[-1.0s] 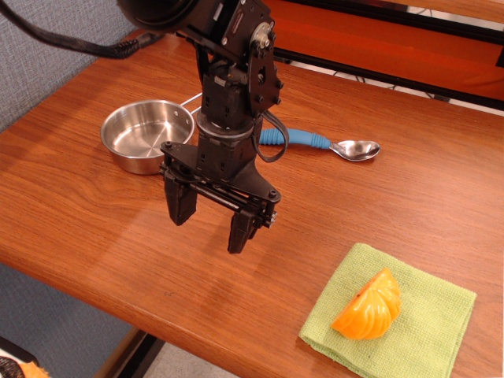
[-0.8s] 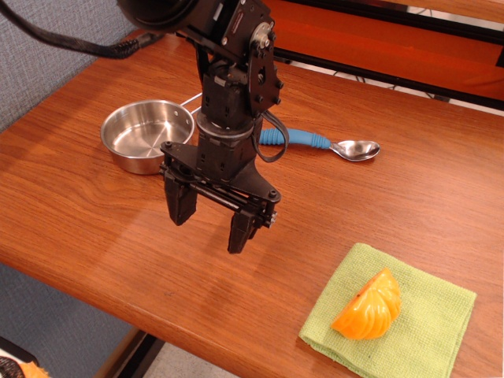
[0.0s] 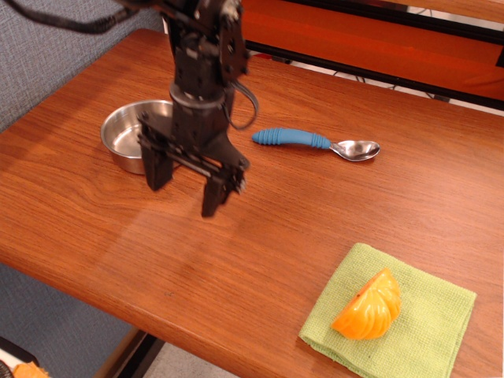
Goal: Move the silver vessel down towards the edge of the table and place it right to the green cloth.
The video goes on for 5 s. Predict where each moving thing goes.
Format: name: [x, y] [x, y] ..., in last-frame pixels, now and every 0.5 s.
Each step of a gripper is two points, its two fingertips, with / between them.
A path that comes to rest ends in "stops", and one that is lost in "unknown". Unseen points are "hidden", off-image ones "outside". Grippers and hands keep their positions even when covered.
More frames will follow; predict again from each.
silver pot with wire handle: [150, 135] [150, 135] [150, 135] [150, 135] [150, 135] [148, 131] [139, 127] [109, 131] [79, 135] [108, 176] [150, 216]
black robot gripper: [155, 189]/[207, 216] [154, 148]/[209, 160] [156, 114]/[209, 120] [165, 132]/[215, 137] [173, 144]/[213, 146] [179, 143]/[195, 146] [170, 145]/[180, 148] [139, 154]/[150, 158] [108, 164]/[119, 169] [137, 210]/[148, 216] [178, 254]/[189, 261]

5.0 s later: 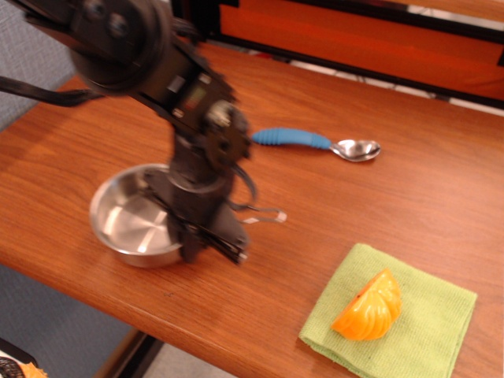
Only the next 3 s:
silver pot with wire handle: [150, 216] [162, 228] [163, 232] stops
black robot gripper: [178, 254]/[189, 261] [185, 269]/[196, 276] [175, 258]/[199, 276] [181, 197]/[221, 227] [209, 147]/[262, 180] [263, 114]/[323, 143] [317, 81]/[383, 106]

